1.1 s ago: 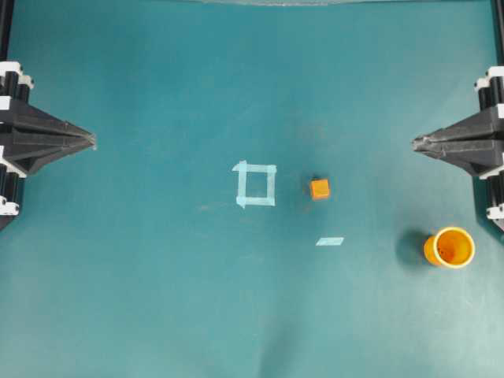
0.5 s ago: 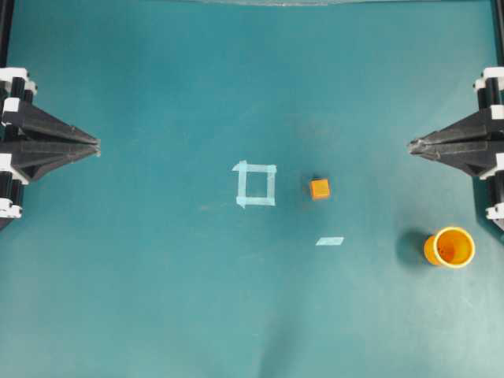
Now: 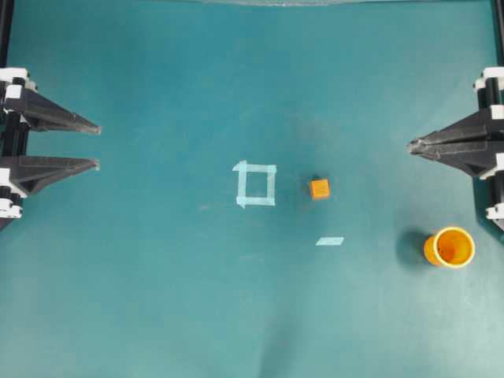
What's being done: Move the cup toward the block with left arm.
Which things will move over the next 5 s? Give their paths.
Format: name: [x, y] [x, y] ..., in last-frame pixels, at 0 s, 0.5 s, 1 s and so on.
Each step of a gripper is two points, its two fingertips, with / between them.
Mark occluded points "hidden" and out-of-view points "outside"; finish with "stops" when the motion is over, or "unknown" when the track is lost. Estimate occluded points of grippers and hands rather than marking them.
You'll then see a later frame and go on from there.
orange cup: [450, 247] [450, 247] [450, 247] [450, 247] [450, 247] [450, 247] [450, 247] [451, 248] [449, 238] [448, 229] [443, 220]
robot's left gripper: [93, 121]/[89, 164] [106, 103]/[102, 166] [243, 140]/[241, 202] [313, 157]/[315, 215] [364, 192]/[365, 246] [402, 202]/[404, 254] [432, 230]/[431, 283] [456, 222]/[457, 274] [461, 233]/[462, 272] [457, 213]/[459, 263] [441, 199]/[444, 246]

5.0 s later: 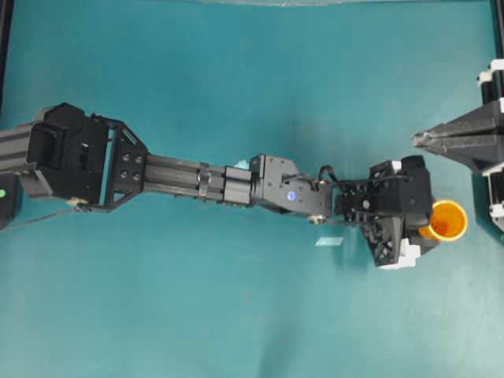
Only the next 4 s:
orange cup: [443, 220] [446, 220] [449, 219] [402, 191] [353, 163] [323, 151] [326, 164] [331, 162] [333, 162]
robot's left gripper: [442, 198]/[444, 246] [448, 197]/[451, 246] [454, 202]/[456, 242] [424, 185]/[426, 226] [352, 161]/[353, 202] [326, 129]/[330, 170] [330, 146]/[332, 187] [335, 144]/[337, 186] [336, 143]/[338, 185]

